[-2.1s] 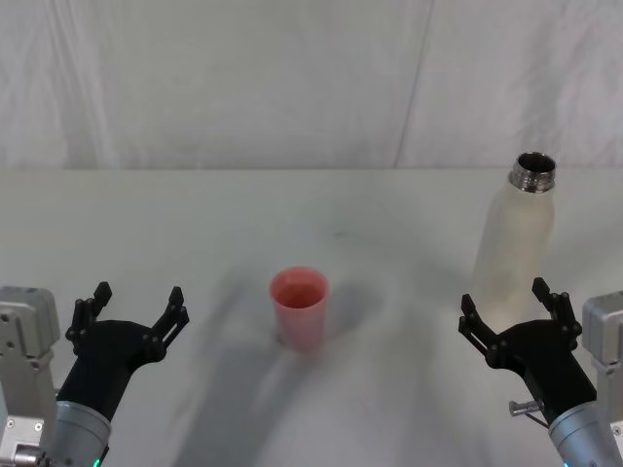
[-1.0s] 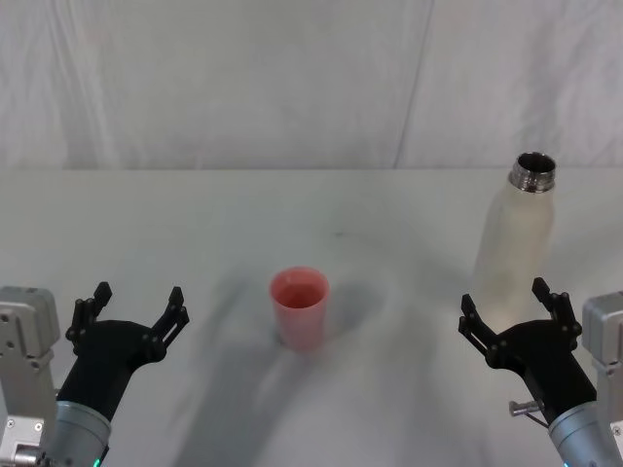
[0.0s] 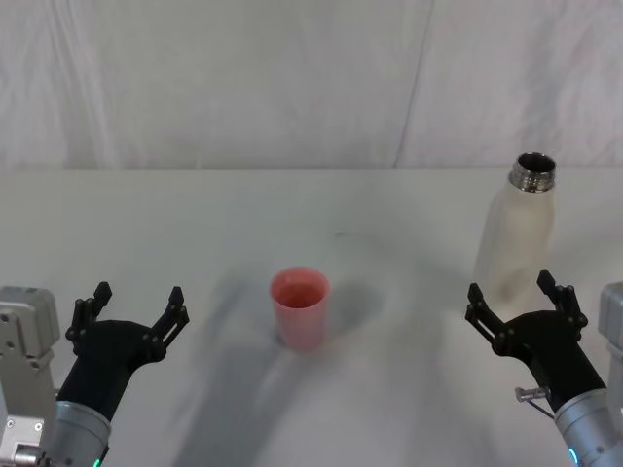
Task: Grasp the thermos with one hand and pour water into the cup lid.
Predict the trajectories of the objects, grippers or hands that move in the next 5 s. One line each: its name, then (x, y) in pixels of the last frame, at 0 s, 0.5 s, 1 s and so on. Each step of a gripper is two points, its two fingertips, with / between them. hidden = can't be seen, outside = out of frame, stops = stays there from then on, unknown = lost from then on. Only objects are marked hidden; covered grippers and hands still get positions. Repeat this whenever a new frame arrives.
cream thermos bottle: (514, 243) (514, 243) (514, 243) (513, 242) (513, 241) (512, 241) (511, 240) (511, 240) (510, 239) (509, 239) (511, 215)
robot's right gripper: (474, 285)/(540, 276) (484, 275)/(549, 269) (482, 269)/(545, 263) (478, 266)/(539, 259) (485, 254)/(546, 248) (486, 246)/(546, 240) (480, 245)/(540, 238) (475, 244)/(534, 236) (472, 244)/(531, 237) (473, 243)/(530, 237) (474, 221)/(533, 210)

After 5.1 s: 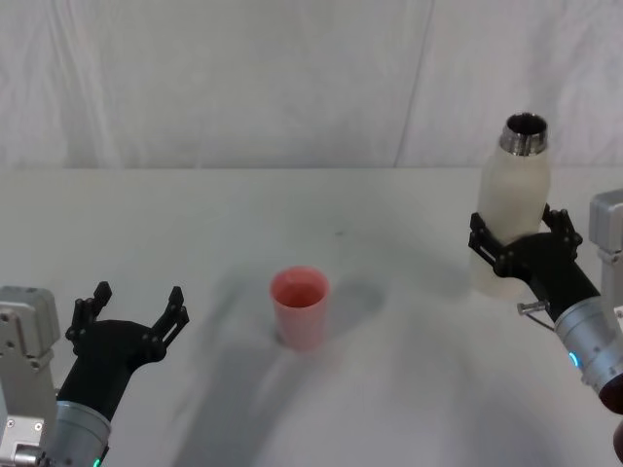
cream thermos bottle: (511, 209) (508, 199) (506, 189) (480, 188) (449, 193) (426, 211) (420, 228) (411, 237) (403, 239) (402, 237) (403, 234)
robot's right gripper: (475, 215)/(534, 203) (480, 201)/(541, 186) (473, 200)/(534, 171) (442, 205)/(494, 162) (424, 216)/(466, 168) (404, 235)/(436, 184) (401, 254)/(425, 203) (393, 261)/(413, 211) (387, 263)/(402, 212) (387, 260)/(400, 209) (390, 255)/(401, 205)

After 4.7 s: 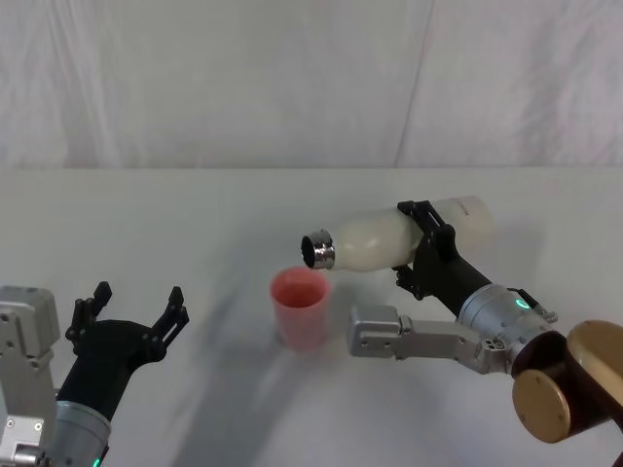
cream thermos bottle: (402, 235) (404, 233) (406, 228) (407, 224) (405, 221) stops
robot's right gripper: (388, 258)/(400, 207) (391, 254)/(401, 204) (393, 250)/(402, 200) (394, 246)/(402, 196) (393, 244)/(400, 193) (390, 244)/(397, 194) stops

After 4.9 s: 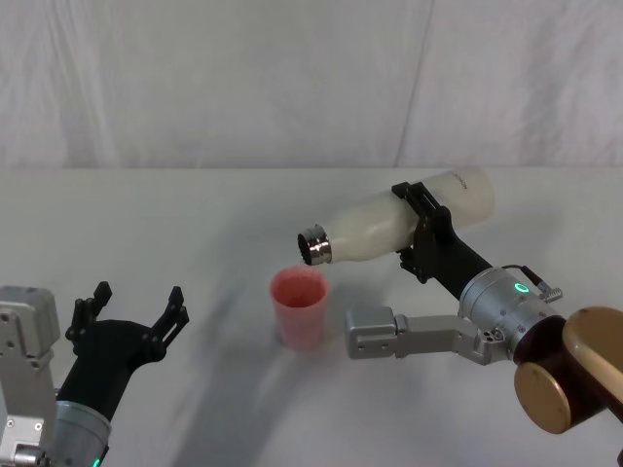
cream thermos bottle: (401, 218) (401, 218) (401, 218) (401, 218) (401, 219) (400, 215) (401, 210) (417, 203) (442, 192) (462, 190) (482, 191)
robot's right gripper: (390, 240)/(395, 190) (390, 241)/(395, 190) (390, 241)/(395, 190) (390, 241)/(395, 190) (389, 242)/(395, 191) (387, 239)/(398, 187) (383, 233)/(404, 180) (395, 227)/(428, 174) (413, 211)/(463, 165) (432, 202)/(489, 166) (452, 202)/(512, 176)

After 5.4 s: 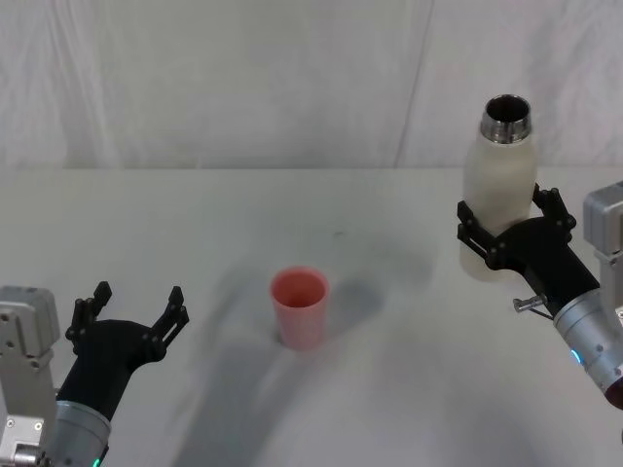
cream thermos bottle: (497, 192) (511, 217) (521, 232) (522, 240) (523, 242) stops
robot's right gripper: (462, 204)/(523, 184) (476, 227)/(534, 214) (486, 238)/(544, 228) (488, 244)/(545, 236) (489, 245)/(545, 238) stops

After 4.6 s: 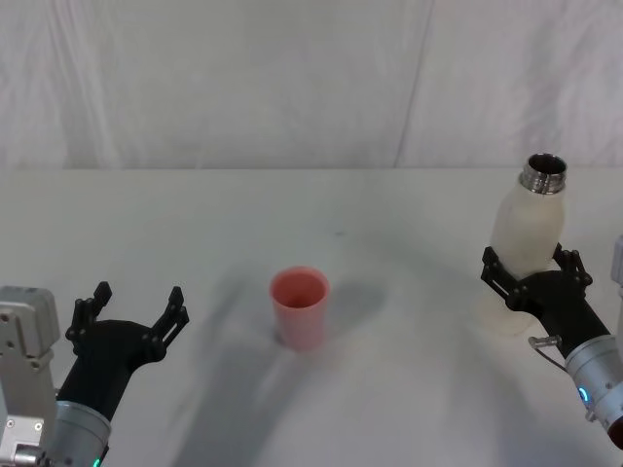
robot's right gripper: (488, 249)/(547, 242) (489, 248)/(548, 241) (489, 250)/(549, 242) (494, 255)/(555, 247) (500, 263)/(562, 255) (502, 279)/(565, 270) (475, 298)/(539, 286) (455, 314)/(517, 300) stops

